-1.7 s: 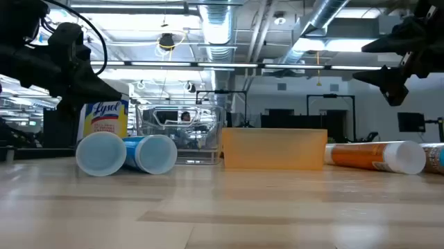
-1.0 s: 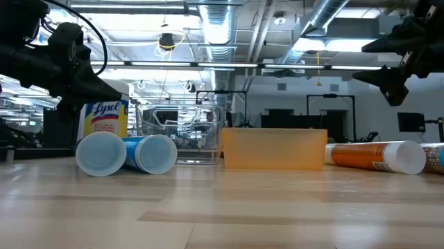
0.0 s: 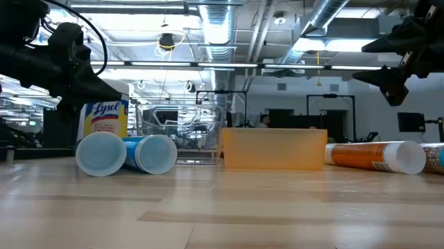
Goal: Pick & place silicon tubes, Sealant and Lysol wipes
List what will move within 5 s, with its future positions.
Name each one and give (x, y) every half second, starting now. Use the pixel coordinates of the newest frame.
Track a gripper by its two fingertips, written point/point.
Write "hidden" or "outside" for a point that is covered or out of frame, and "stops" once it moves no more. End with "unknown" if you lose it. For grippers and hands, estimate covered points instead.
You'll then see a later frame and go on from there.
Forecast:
robot's right gripper: (360, 53)/(353, 76) (360, 53)/(353, 76) (359, 53)/(352, 75) (359, 52)/(351, 75) outside/(355, 22) (372, 8)/(367, 34) (373, 26)/(380, 47) (367, 16)/(373, 39) (352, 55)/(364, 70) (340, 108)/(356, 112) (345, 134)/(359, 132)

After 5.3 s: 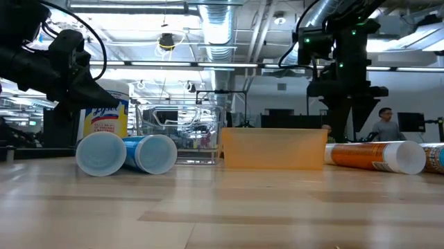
orange and white sealant tube: (375, 156) (375, 156) (375, 156) (375, 156) (375, 156) (375, 156) (376, 156) (383, 156) (388, 156) (386, 156) (388, 150)
robot's right gripper: (341, 134)/(356, 133) (342, 133)/(357, 133) (342, 133)/(356, 133) (341, 133)/(355, 133) (337, 133)/(352, 132) (344, 140)/(363, 137) (347, 145)/(368, 143) (363, 161)/(385, 159) (364, 161)/(384, 159) (363, 160)/(382, 158) (370, 153)/(389, 152)

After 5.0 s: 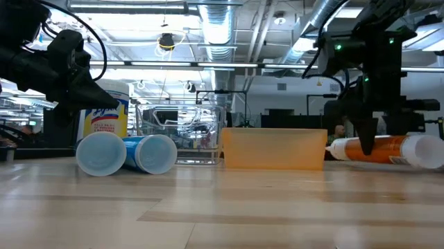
orange and white sealant tube: (388, 150) (354, 99) (314, 99) (271, 110) (251, 115) (251, 130) (252, 136) (252, 140) (251, 143) (249, 146) (246, 149)
robot's right gripper: (370, 153)/(389, 152) (346, 101)/(363, 105) (279, 72)/(294, 80) (249, 100)/(263, 108) (244, 109)/(258, 117) (241, 127)/(257, 134) (239, 136)/(256, 143) (238, 136)/(257, 143) (236, 135)/(255, 142) (232, 133)/(253, 142) (229, 121)/(250, 132)

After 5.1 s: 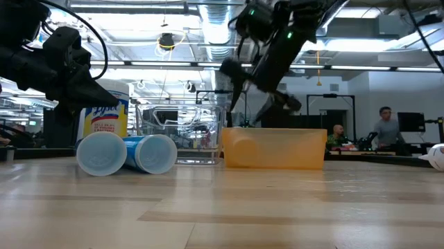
orange and white sealant tube: (438, 158) (438, 158) (438, 158) (438, 158) (438, 158) (438, 158) (437, 159) (434, 158) (432, 155) (402, 95) (373, 35)
robot's right gripper: (231, 111)/(252, 122) (311, 74)/(334, 83) (442, 49)/outside outside outside outside outside outside outside (405, 115)/(437, 117) (336, 58)/(359, 65)

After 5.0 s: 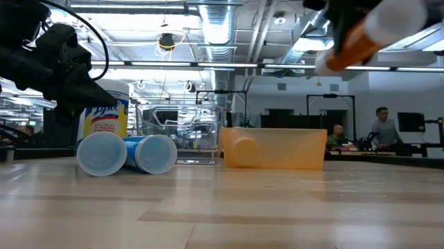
orange and white sealant tube: (373, 35) (310, 68) (277, 113) (271, 135) (271, 137) (273, 133) (274, 127) (271, 126) (267, 135) (262, 149) (262, 149)
robot's right gripper: (336, 58)/(359, 65) (284, 71)/(301, 79) (261, 118)/(277, 123) (253, 137)/(270, 142) (254, 137)/(271, 142) (254, 138)/(272, 143) (248, 135)/(267, 141) (247, 135)/(266, 141) (246, 135)/(266, 142) (243, 129)/(268, 139) (312, 68)/(340, 81)

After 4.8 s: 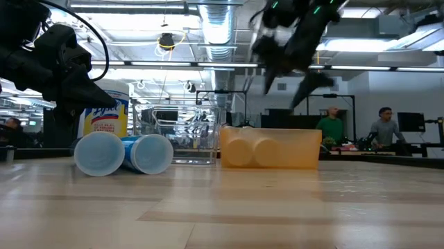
orange and white sealant tube: hidden hidden hidden hidden hidden hidden hidden (439, 158) (428, 159) (424, 160) (421, 160)
robot's right gripper: (266, 95)/(291, 108) (392, 32)/(439, 41) outside outside outside outside outside outside outside outside outside

